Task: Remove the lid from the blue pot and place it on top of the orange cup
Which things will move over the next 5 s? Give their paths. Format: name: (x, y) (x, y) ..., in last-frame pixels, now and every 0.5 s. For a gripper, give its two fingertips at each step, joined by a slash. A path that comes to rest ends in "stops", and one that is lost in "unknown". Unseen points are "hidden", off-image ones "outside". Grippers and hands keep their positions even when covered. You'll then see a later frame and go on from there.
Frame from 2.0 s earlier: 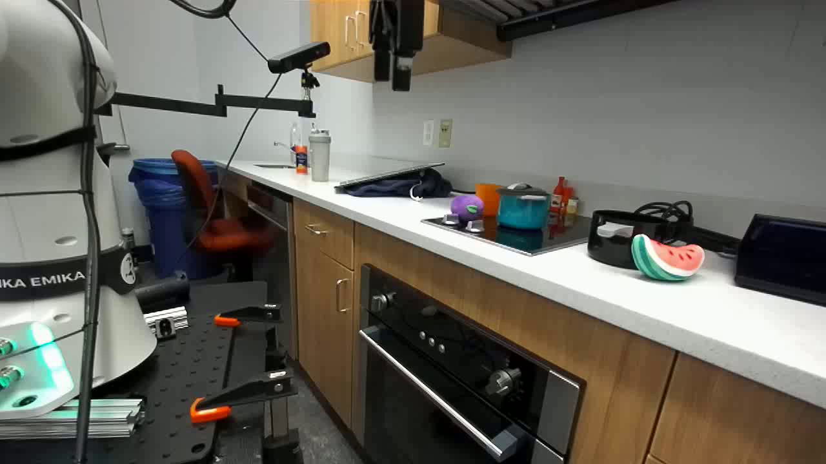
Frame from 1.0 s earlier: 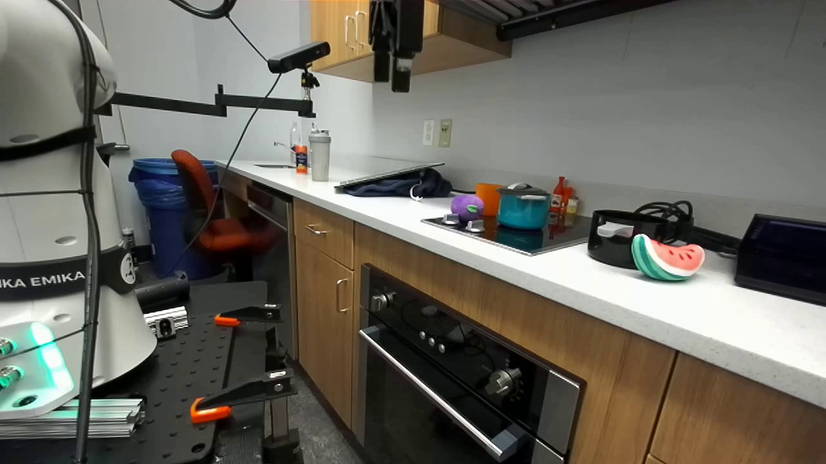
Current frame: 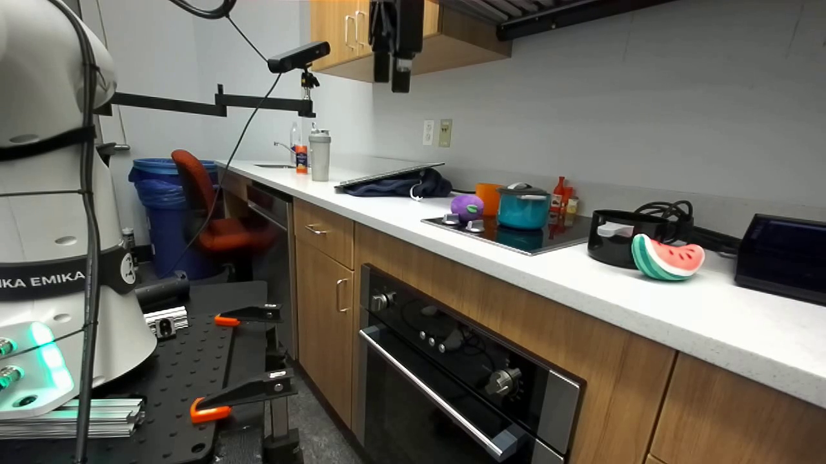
gripper: (400, 92)/(383, 84) (386, 124)/(369, 113) (380, 160)/(354, 148) (397, 159)/(364, 153) (404, 158)/(370, 153) (411, 158)/(377, 153) (446, 158)/(411, 156) (468, 150)/(436, 148) (478, 148)/(446, 147) (478, 148)/(446, 147) (483, 158)/(451, 156)

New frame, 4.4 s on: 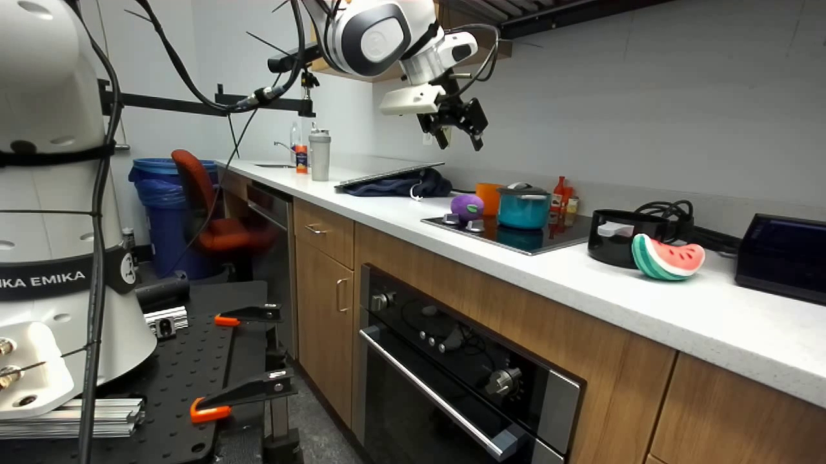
grey pot lid: (523, 191) (523, 191) (523, 191) (523, 191) (524, 191) (529, 191) (530, 189) (524, 185) (505, 183) (491, 181) (488, 177)
gripper: (478, 147)/(446, 146) (480, 155)/(449, 154) (503, 161)/(471, 161) (533, 173)/(499, 174) (539, 181)/(507, 182) (537, 184)/(519, 184) (535, 184)/(530, 184) (527, 177)/(522, 177) (508, 168)/(503, 168) (492, 177)/(488, 177) (487, 169)/(483, 169)

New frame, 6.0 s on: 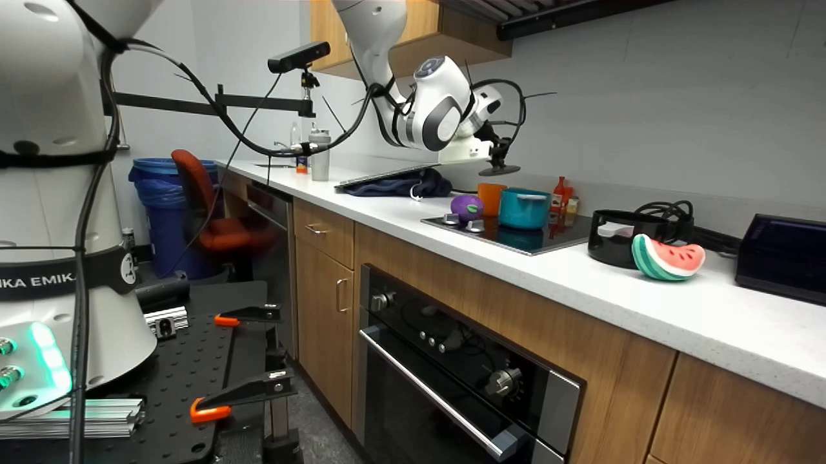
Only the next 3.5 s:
grey pot lid: (499, 169) (504, 172) (498, 178) (494, 182) stops
gripper: (501, 163)/(497, 164) (507, 166)/(503, 166) (498, 171)/(494, 172) (494, 177)/(490, 177) (494, 177)/(489, 177) (500, 178)/(479, 179) stops

